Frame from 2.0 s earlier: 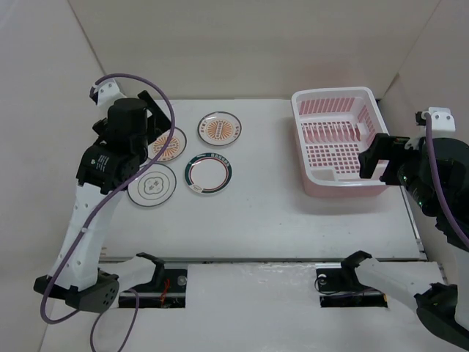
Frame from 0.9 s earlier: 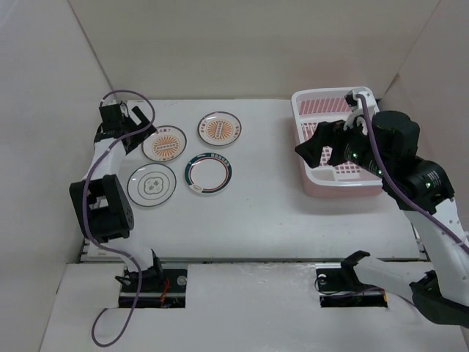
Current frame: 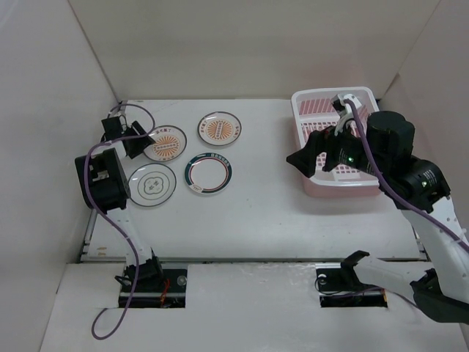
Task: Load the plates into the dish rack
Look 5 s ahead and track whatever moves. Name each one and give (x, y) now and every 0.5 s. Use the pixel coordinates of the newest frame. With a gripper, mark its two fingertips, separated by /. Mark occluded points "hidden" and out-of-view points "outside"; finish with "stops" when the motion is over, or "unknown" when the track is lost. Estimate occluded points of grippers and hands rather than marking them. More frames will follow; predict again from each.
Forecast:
orange sunburst plate: (164, 143) (169, 141) (169, 132) (170, 108) (202, 113) (223, 122) (218, 121) (219, 122) (259, 101) (345, 77) (323, 106)
robot's left gripper: (144, 149)/(154, 142) (150, 146)/(151, 145) (147, 137)/(148, 136) (149, 110)/(150, 109) (178, 115)/(179, 114) (198, 123)/(199, 122) (192, 120)/(193, 118) (191, 118)/(197, 110) (181, 102)/(193, 81) (197, 130)/(211, 114) (196, 127)/(213, 114)
robot's right gripper: (287, 157)/(308, 143) (286, 154)/(307, 140) (280, 151)/(305, 139) (239, 151)/(260, 132) (206, 146)/(221, 121) (207, 143)/(218, 125) (219, 137)/(228, 124) (221, 139)/(222, 137) (264, 106)/(267, 105) (329, 93)/(332, 93) (314, 115)/(316, 114)

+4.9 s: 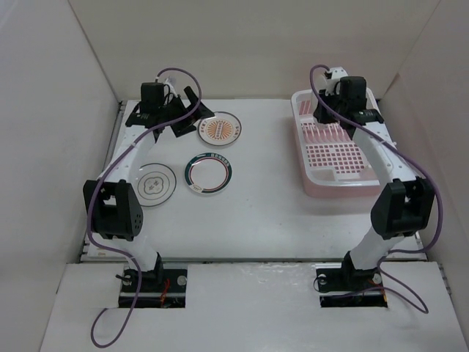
orange sunburst plate: (324, 104) (318, 116) (317, 118) (316, 120) (313, 123) stops
robot's left gripper: (197, 127)/(214, 114) (194, 128)/(212, 115) (193, 127)/(211, 114) (193, 130)/(211, 117) (193, 130)/(211, 117) (193, 131)/(211, 119) (192, 131)/(211, 119) (190, 131)/(209, 118) (180, 123)/(195, 109) (195, 132)/(205, 120) (202, 132)/(206, 127)
robot's right gripper: (314, 113)/(317, 113) (313, 122)/(315, 122) (312, 125)/(314, 125) (310, 127)/(312, 127) (309, 132)/(312, 132) (307, 133)/(312, 133) (303, 133)/(315, 132) (305, 123)/(322, 122) (308, 106)/(335, 105) (308, 108)/(334, 100) (309, 106)/(336, 97)

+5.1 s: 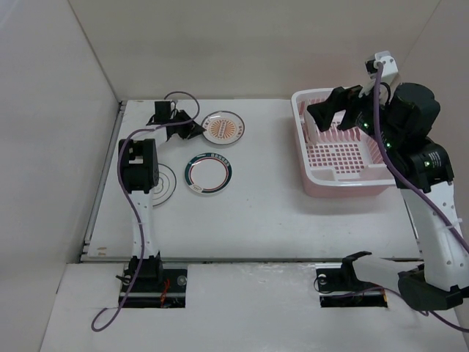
orange sunburst plate: (223, 128) (222, 124) (219, 98) (210, 88) (207, 101) (214, 113) (217, 117) (218, 123) (229, 118) (298, 83) (346, 89)
robot's left gripper: (203, 131)/(204, 130) (202, 128)/(203, 128) (197, 100)/(198, 99) (188, 91)/(188, 90) (185, 105)/(186, 104) (193, 122)/(194, 121) (196, 119)/(197, 118) (198, 117)/(199, 115) (195, 107)/(205, 89) (191, 108)/(204, 92) (199, 116)/(214, 104)
robot's right gripper: (309, 105)/(336, 96) (299, 114)/(325, 107) (280, 131)/(306, 119) (277, 133)/(303, 116) (252, 141)/(271, 118) (236, 135)/(251, 112) (228, 136)/(241, 115) (227, 134)/(228, 132) (235, 133)/(236, 131) (305, 88)/(308, 87) (337, 98)/(339, 97)

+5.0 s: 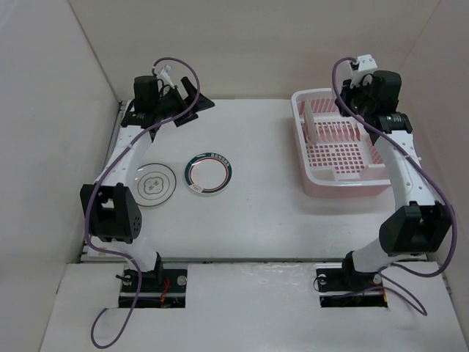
orange sunburst plate: (347, 89) (337, 99) (327, 114) (325, 119) stops
robot's left gripper: (198, 115)/(214, 103) (195, 112)/(212, 102) (194, 113)/(211, 102) (193, 113)/(211, 102) (193, 114)/(211, 103) (193, 114)/(211, 104) (193, 114)/(210, 104) (179, 121)/(196, 108) (150, 162)/(166, 143) (145, 200)/(155, 176) (154, 228)/(156, 202)
robot's right gripper: (336, 100)/(338, 99) (329, 111)/(331, 111) (324, 122)/(326, 121) (323, 127)/(325, 127) (321, 133)/(323, 132) (320, 131)/(325, 131) (319, 130)/(329, 129) (330, 105)/(355, 105) (300, 100)/(323, 93) (261, 91)/(278, 85) (250, 88)/(263, 85)

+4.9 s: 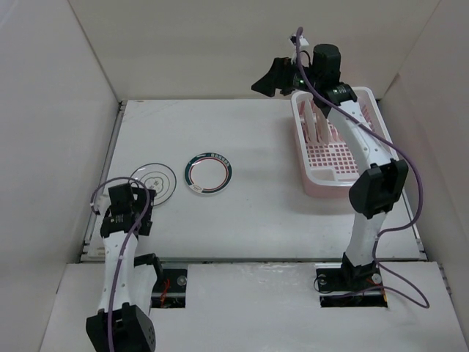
white plate with thin dark rings: (152, 185) (152, 185) (152, 185) (151, 183) (149, 179) (142, 153) (168, 124) (200, 121) (207, 116) (211, 120) (222, 113)
robot's left gripper: (149, 222)/(154, 195) (149, 218)/(149, 194) (149, 210)/(148, 191) (149, 207)/(148, 201) (146, 204)/(146, 202) (125, 155)/(125, 154) (147, 127)/(147, 125) (181, 126)/(182, 124) (186, 120)/(187, 119) (192, 118)/(193, 117) (193, 114)/(197, 104)
robot's right gripper: (251, 87)/(265, 83) (248, 87)/(260, 84) (250, 87)/(261, 85) (252, 86)/(263, 83) (253, 85)/(264, 82) (245, 88)/(261, 82) (222, 124)/(240, 105) (212, 138)/(226, 112) (209, 141)/(220, 115) (216, 133)/(218, 130) (216, 131)/(217, 129)

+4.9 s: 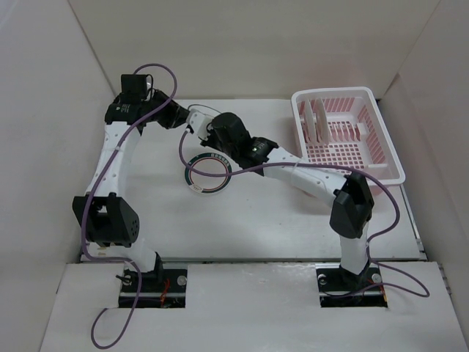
white plate with thin dark rings: (211, 120) (249, 99) (306, 88) (352, 88) (341, 103) (338, 113) (337, 118) (337, 121) stops
robot's left gripper: (192, 116)/(193, 114) (199, 104)/(202, 84) (191, 132)/(201, 115) (193, 130)/(209, 116) (192, 132)/(209, 118) (191, 133)/(208, 119) (191, 133)/(208, 119) (191, 133)/(208, 119) (191, 133)/(208, 119) (191, 133)/(208, 119) (185, 148)/(201, 132)
robot's right gripper: (216, 132)/(217, 129) (231, 122)/(232, 120) (359, 60)/(361, 59) (345, 99)/(346, 98) (340, 107)/(341, 107) (335, 117)/(337, 117) (335, 119)/(337, 119) (334, 122)/(337, 122) (329, 124)/(337, 123) (329, 117)/(340, 117) (343, 90)/(370, 90)

